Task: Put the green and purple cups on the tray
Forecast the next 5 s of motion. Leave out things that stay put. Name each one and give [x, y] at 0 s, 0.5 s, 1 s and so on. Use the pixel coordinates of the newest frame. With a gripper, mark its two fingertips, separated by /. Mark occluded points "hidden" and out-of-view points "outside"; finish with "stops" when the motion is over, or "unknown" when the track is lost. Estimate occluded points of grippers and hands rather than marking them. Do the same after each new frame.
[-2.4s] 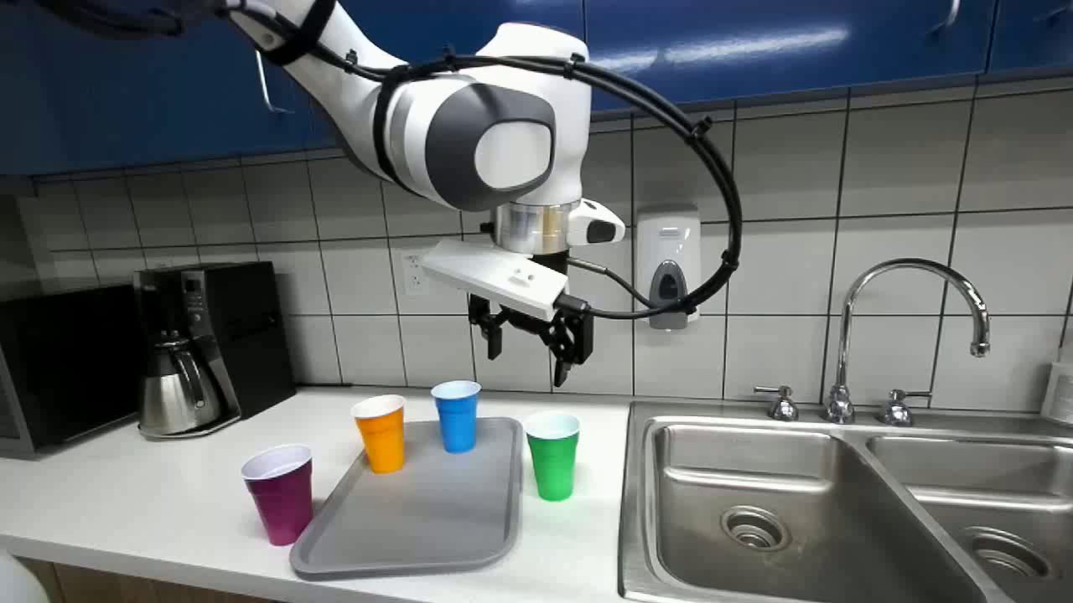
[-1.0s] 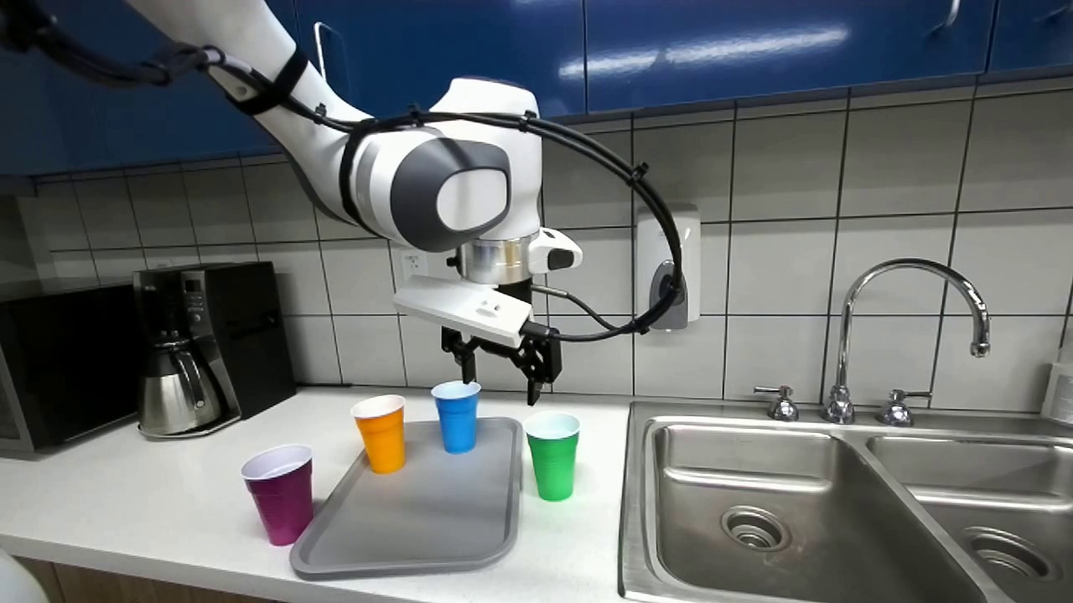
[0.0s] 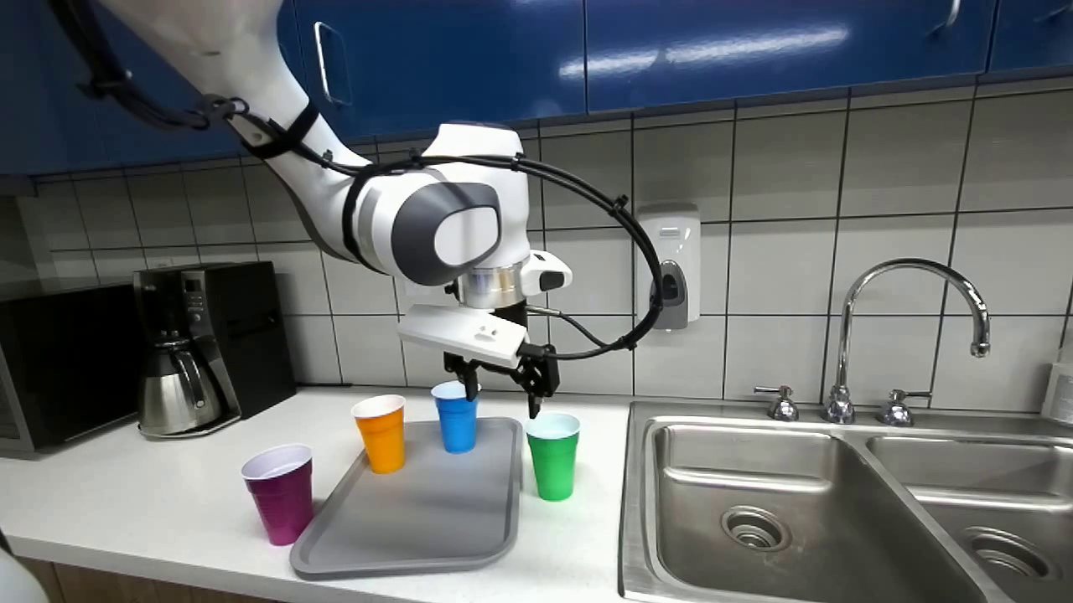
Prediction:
green plastic cup: [553, 456] [553, 456] [553, 456] [553, 456] [553, 456] [553, 456] [553, 456] [548, 440] [543, 422] [525, 424] [504, 439]
gripper: [534, 413]/[475, 401] [540, 410]/[483, 399] [542, 405]/[490, 395] [546, 417]/[497, 408] [552, 430]/[504, 422] [548, 436]/[512, 429] [535, 434]/[527, 433] [538, 422]/[535, 422] [528, 400]/[525, 400] [506, 403]/[503, 403] [477, 420]/[473, 420]

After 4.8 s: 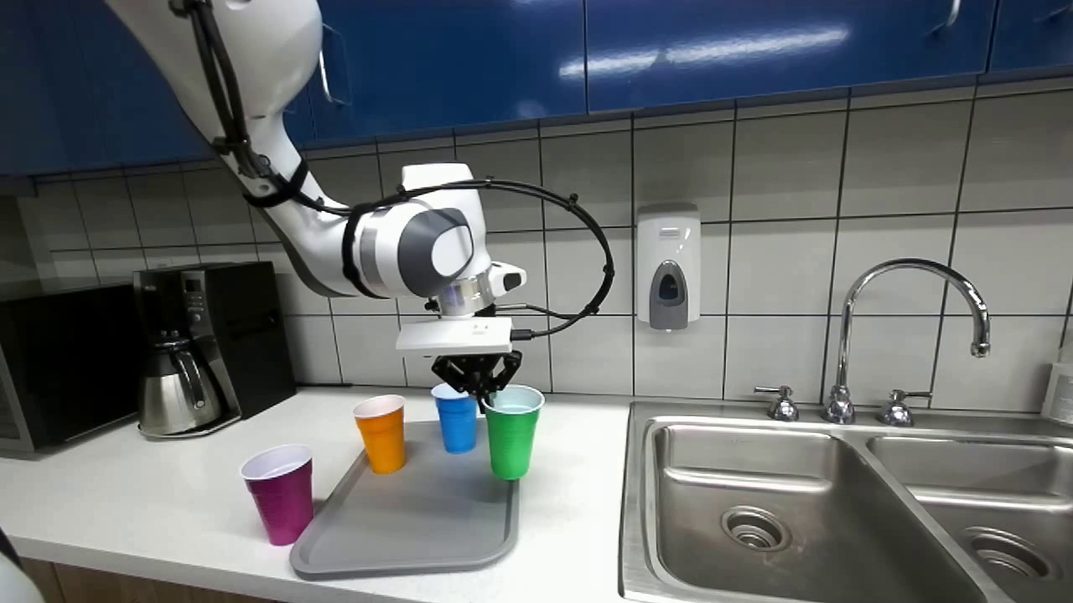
green plastic cup: [511, 430] [494, 451] [486, 462] [482, 469] [479, 475] stops
gripper: [489, 411]/[486, 411] [465, 432]/[462, 432] [459, 445]/[456, 446] [453, 454]/[450, 455] [452, 458]/[448, 459] [465, 453]/[432, 464] [474, 438]/[413, 454] [459, 424]/[397, 432] [438, 416]/[377, 419] [396, 420]/[337, 420] [384, 422]/[326, 421]

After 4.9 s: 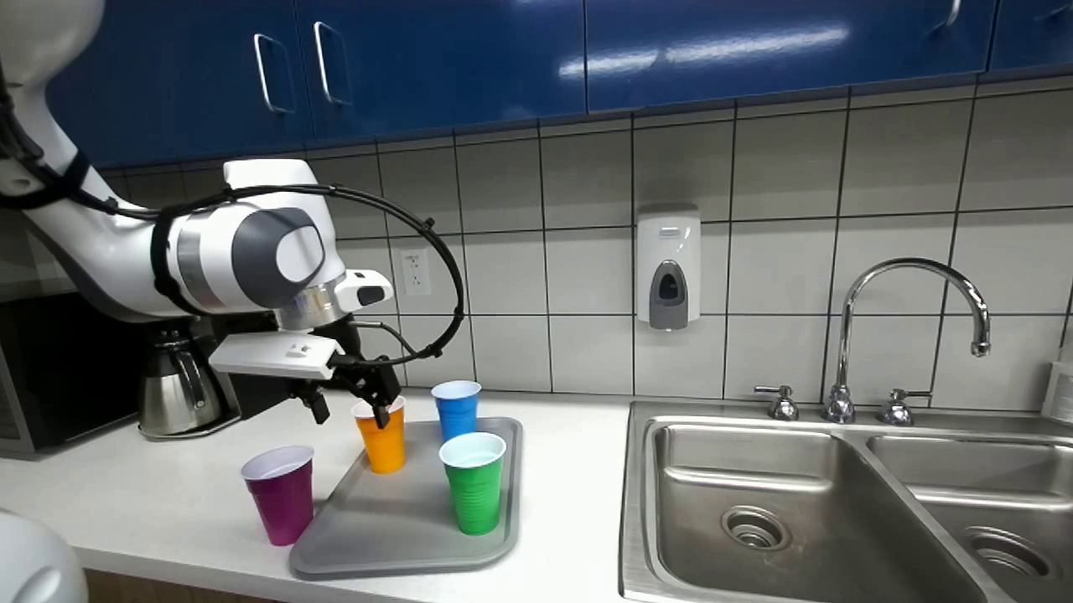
gripper: [383, 422]/[326, 421] [384, 423]/[326, 421] [384, 423]/[326, 421] [368, 424]/[310, 424] [363, 442]/[304, 442] [350, 456]/[290, 457] [339, 463]/[278, 465] [329, 468]/[268, 470] [324, 473]/[267, 475] [304, 479]/[283, 480] [291, 482]/[289, 482]

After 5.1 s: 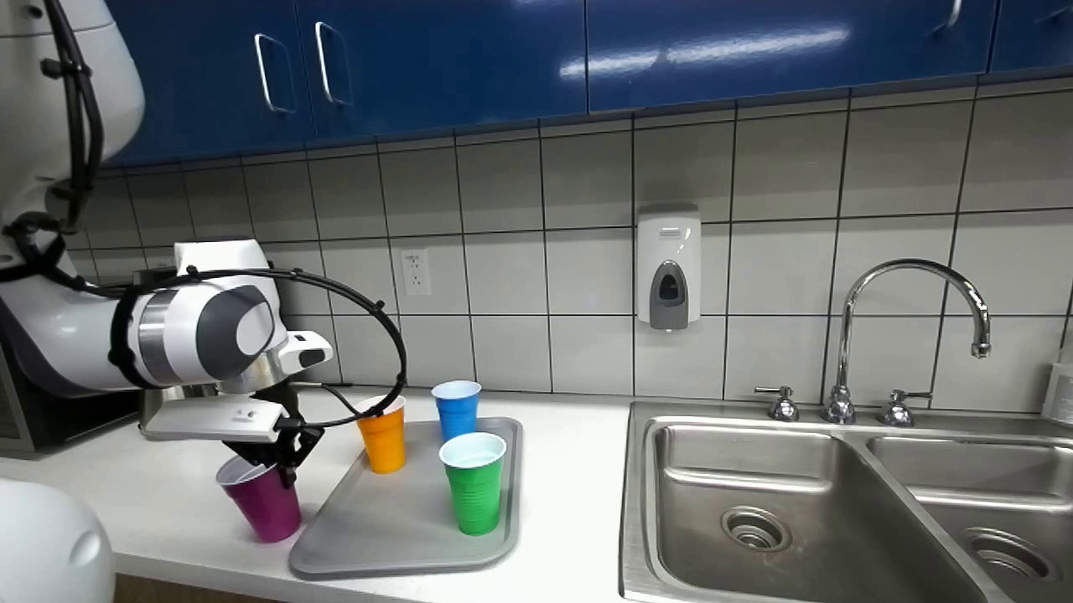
purple plastic cup: [261, 494] [262, 474] [292, 447] [348, 445] [355, 457] [349, 469] [347, 476] [344, 481] stops
gripper: [289, 482]/[288, 482] [286, 462]/[284, 462] [316, 440]/[314, 440] [371, 437]/[370, 437] [376, 449]/[375, 449] [371, 461]/[370, 461] [370, 469]/[369, 468] [366, 476]/[365, 475] [372, 479]/[360, 475] [385, 476]/[345, 464] [388, 444]/[338, 431]

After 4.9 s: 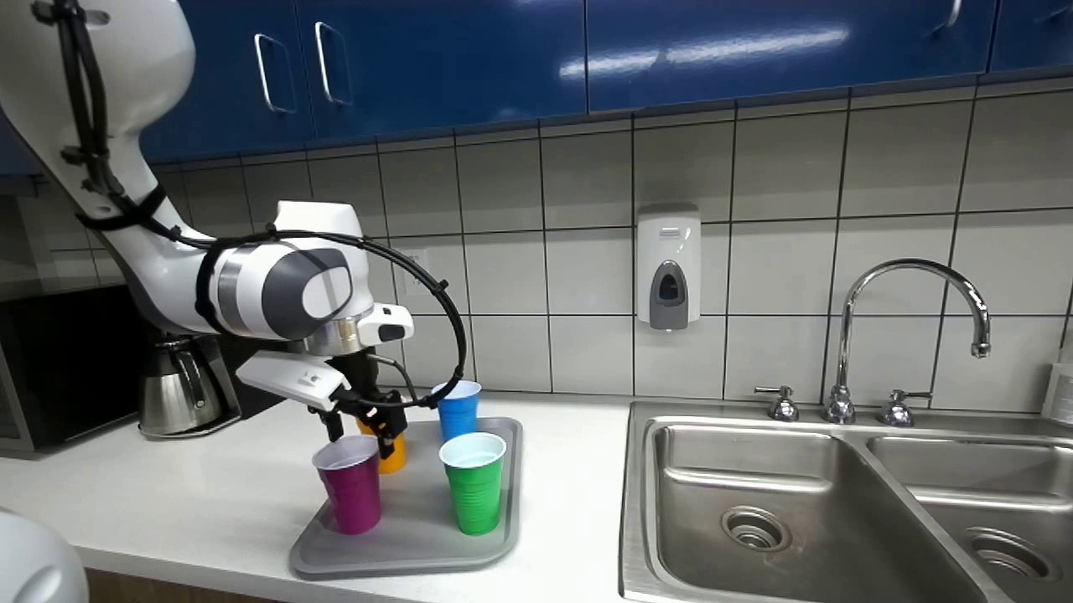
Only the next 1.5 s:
gripper: [387, 453]/[338, 440] [383, 420]/[331, 410] [377, 410]/[319, 407] [386, 398]/[325, 401]

